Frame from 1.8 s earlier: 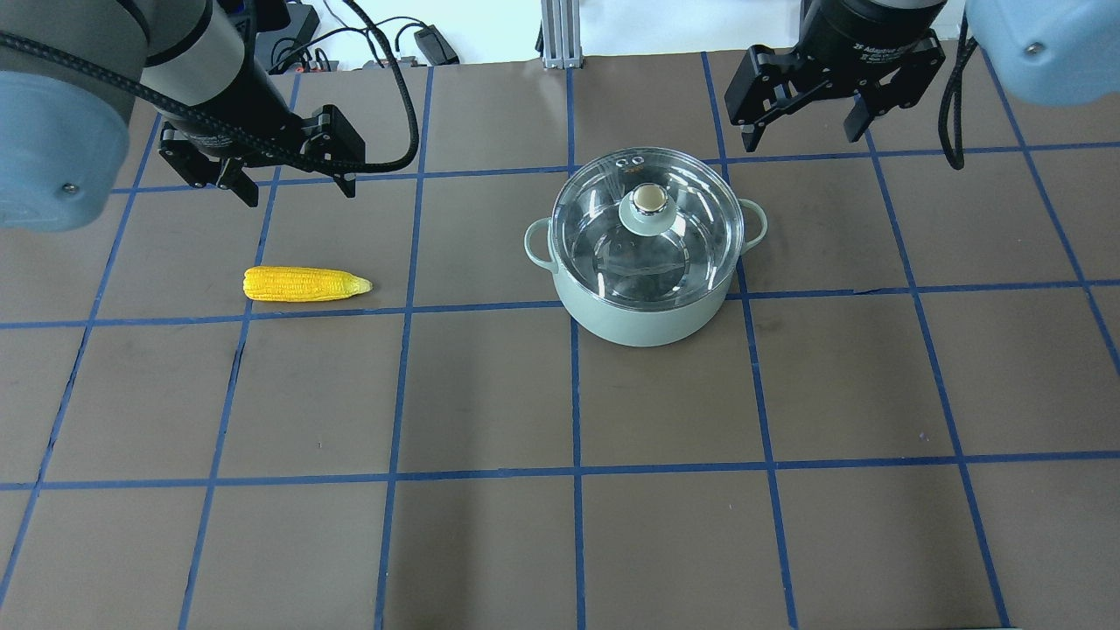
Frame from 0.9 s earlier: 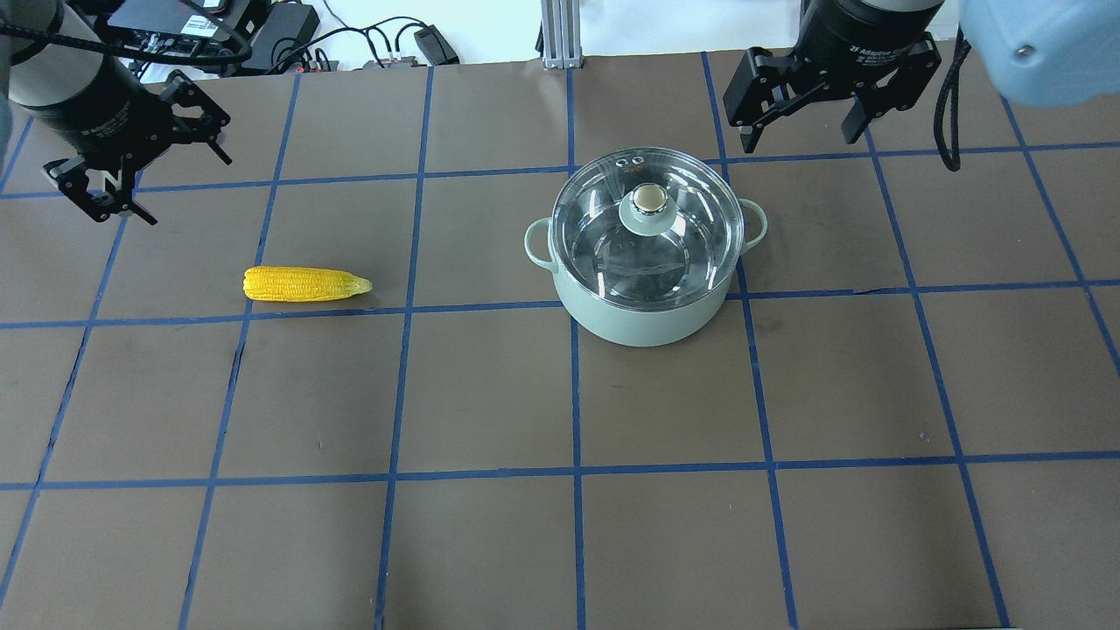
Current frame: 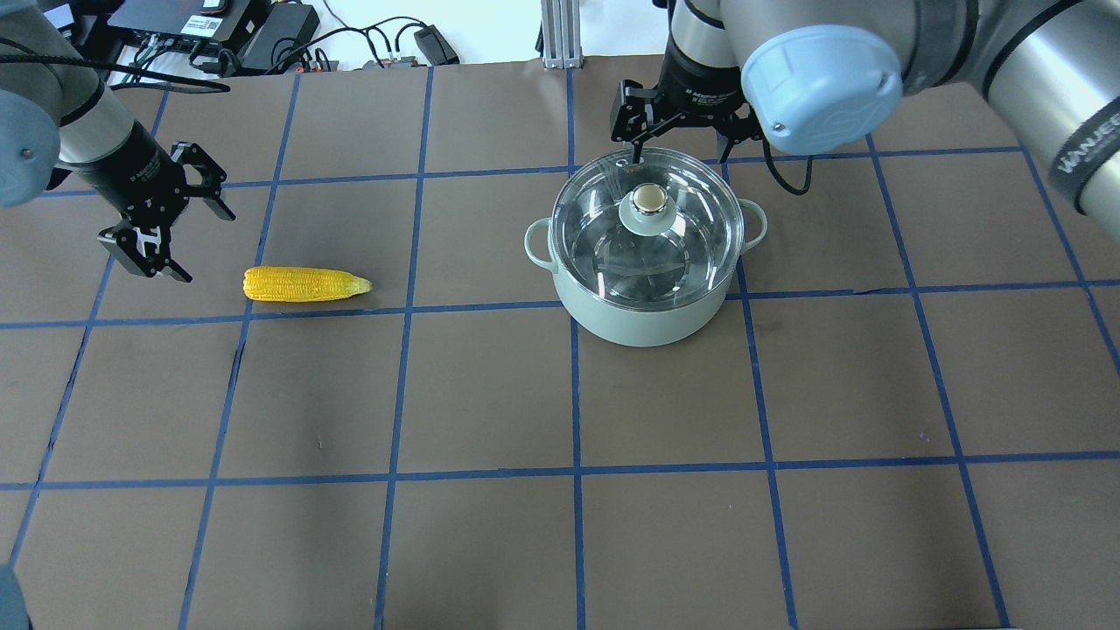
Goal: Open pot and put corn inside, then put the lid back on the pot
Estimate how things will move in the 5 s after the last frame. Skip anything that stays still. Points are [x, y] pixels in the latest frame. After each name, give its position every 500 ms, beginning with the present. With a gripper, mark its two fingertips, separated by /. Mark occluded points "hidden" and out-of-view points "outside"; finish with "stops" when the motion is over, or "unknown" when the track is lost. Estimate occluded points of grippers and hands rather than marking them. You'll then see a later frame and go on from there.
yellow corn cob: [306, 283] [306, 283] [306, 283] [306, 283] [306, 283] [308, 282] [307, 270] [296, 250] [366, 181] [493, 139] [597, 136]
glass pot lid: [646, 227] [646, 227] [646, 227] [646, 227] [646, 227] [647, 225] [679, 208] [755, 175] [897, 168] [921, 167] [935, 165]
robot's left gripper: [187, 275]/[226, 220] [223, 309]/[260, 258] [246, 310]/[278, 261] [270, 289]/[291, 239] [277, 288]/[297, 239] [284, 296]/[304, 249] [292, 285]/[301, 263] [279, 260]/[284, 242] [342, 191]/[347, 170] [466, 139]/[472, 114] [568, 134]/[573, 110]
robot's right gripper: [643, 157]/[723, 157] [619, 191]/[692, 194] [617, 198]/[687, 201] [618, 203]/[686, 206] [625, 207]/[681, 208] [635, 208]/[673, 208] [641, 188]/[680, 188] [727, 152]/[771, 145] [879, 141]/[925, 130] [901, 142]/[947, 130] [919, 140]/[966, 127]

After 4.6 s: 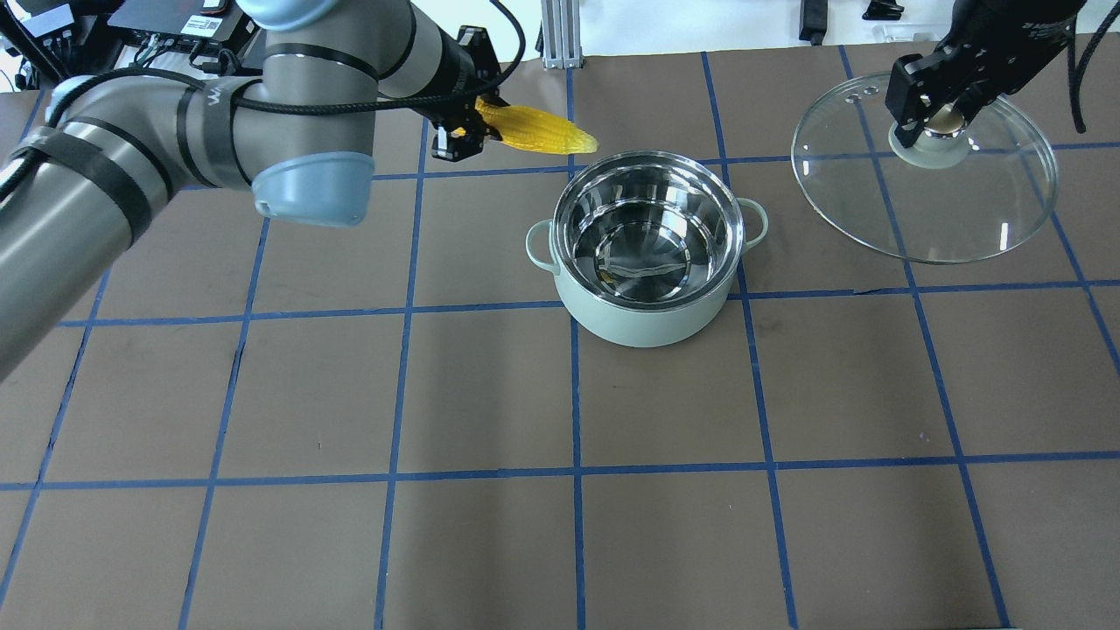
yellow corn cob: [527, 128] [620, 139] [645, 158] [662, 185] [659, 220] [651, 234] stops
glass pot lid: [926, 166] [938, 164] [939, 164] [942, 166] [948, 172] [940, 174] [897, 166] [767, 161] [698, 188] [647, 213] [649, 224]
robot's left gripper: [497, 134]/[503, 110] [588, 145]/[593, 121] [624, 171]/[629, 148] [633, 189]/[640, 160] [630, 221]/[642, 160] [623, 213]/[646, 143] [544, 189]/[592, 131] [351, 170]/[417, 137] [209, 169]/[297, 160] [213, 178]/[301, 168] [220, 206]/[308, 197]
robot's right gripper: [907, 141]/[953, 129] [920, 139]/[967, 127] [922, 139]/[969, 127] [923, 139]/[970, 126] [929, 145]/[976, 131] [933, 146]/[980, 134] [890, 135]/[937, 126] [752, 133]/[797, 130] [648, 161]/[689, 162] [632, 185]/[671, 187] [634, 197]/[673, 199]

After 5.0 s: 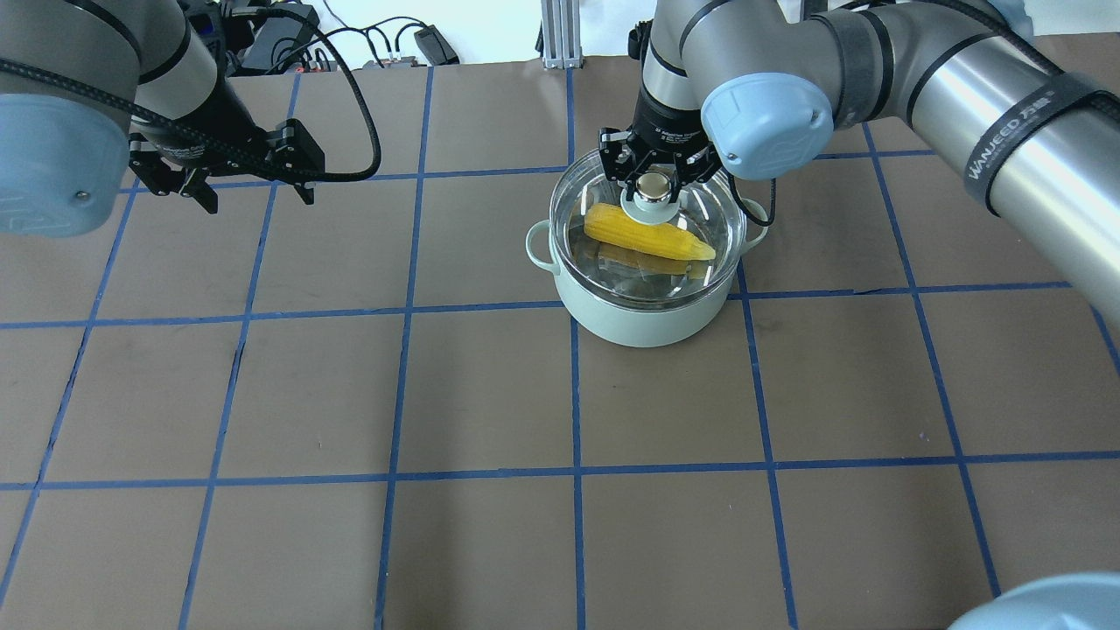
robot's left gripper: [220, 206]/[308, 197] [216, 211]/[304, 203] [217, 218]/[306, 210] [214, 216]/[303, 209] [225, 218]/[314, 212] [237, 223]/[324, 215] stops
robot's right gripper: [634, 197]/[673, 199] [634, 200]/[673, 202] [635, 205]/[673, 207] [635, 211]/[674, 212] [636, 205]/[673, 206] [633, 201]/[675, 202] [630, 180]/[695, 182] [757, 113]/[842, 111] [834, 100]/[932, 98] [776, 106]/[875, 103] [777, 109]/[876, 104]

